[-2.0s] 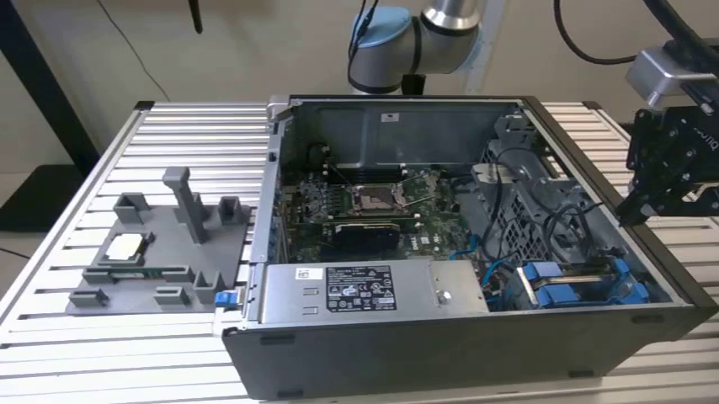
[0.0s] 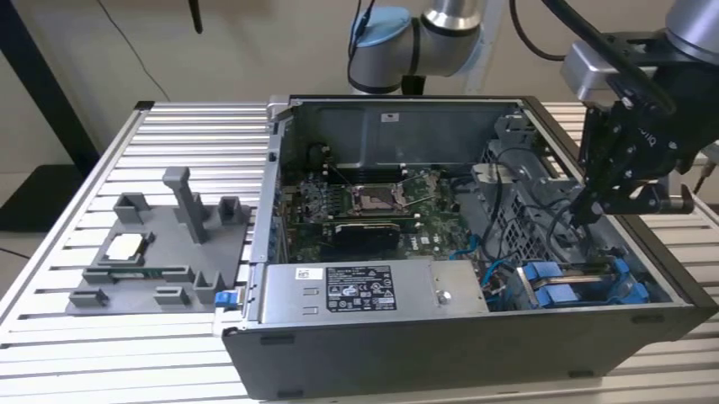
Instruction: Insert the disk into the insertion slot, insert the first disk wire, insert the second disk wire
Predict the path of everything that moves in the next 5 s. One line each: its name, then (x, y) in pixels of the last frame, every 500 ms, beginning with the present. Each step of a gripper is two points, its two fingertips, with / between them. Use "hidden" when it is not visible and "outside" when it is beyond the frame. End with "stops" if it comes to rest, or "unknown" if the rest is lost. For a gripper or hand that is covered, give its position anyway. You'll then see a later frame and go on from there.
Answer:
gripper: (581, 213)/(583, 218) (578, 213)/(581, 218) (576, 216)/(578, 221) (574, 220)/(576, 224) (573, 222)/(575, 226) (572, 222)/(575, 227) (572, 224)/(574, 229) (570, 226)/(573, 231) (570, 226)/(573, 231) (569, 228)/(571, 233) (566, 232)/(569, 236)

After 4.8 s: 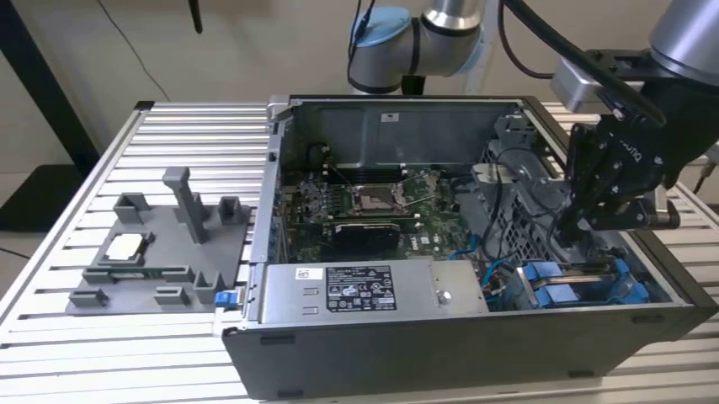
gripper: (567, 230)/(570, 235) (565, 234)/(567, 239) (562, 237)/(565, 242) (561, 240)/(564, 245) (563, 244)/(565, 248) (564, 246)/(567, 251) (564, 246)/(567, 251) (568, 247)/(570, 252) (572, 248)/(574, 253) (574, 250)/(577, 254) (578, 253)/(581, 258)

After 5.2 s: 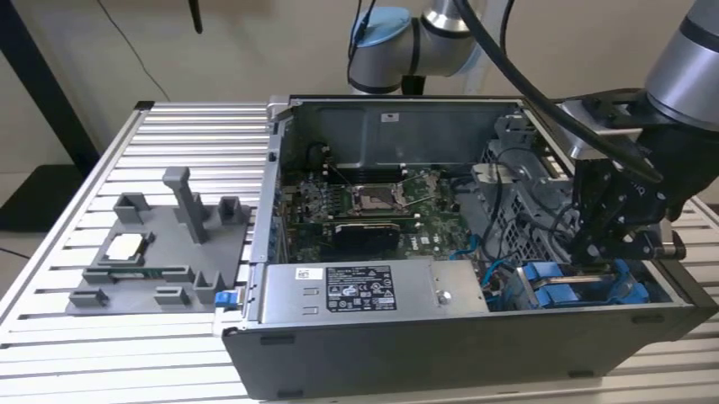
gripper: (578, 253)/(581, 258) (579, 254)/(582, 259) (580, 255)/(583, 259) (580, 254)/(583, 259) (579, 256)/(582, 261) (577, 258)/(580, 264) (579, 249)/(585, 260) (579, 249)/(586, 260) (582, 249)/(589, 260) (585, 244)/(591, 255) (588, 237)/(595, 248)

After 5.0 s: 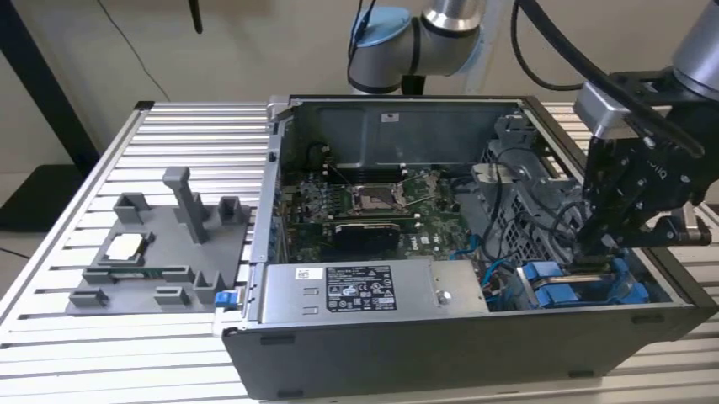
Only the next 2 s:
gripper: (588, 237)/(595, 248) (594, 228)/(601, 239) (600, 218)/(608, 229) (606, 209)/(614, 220) (610, 203)/(618, 214)

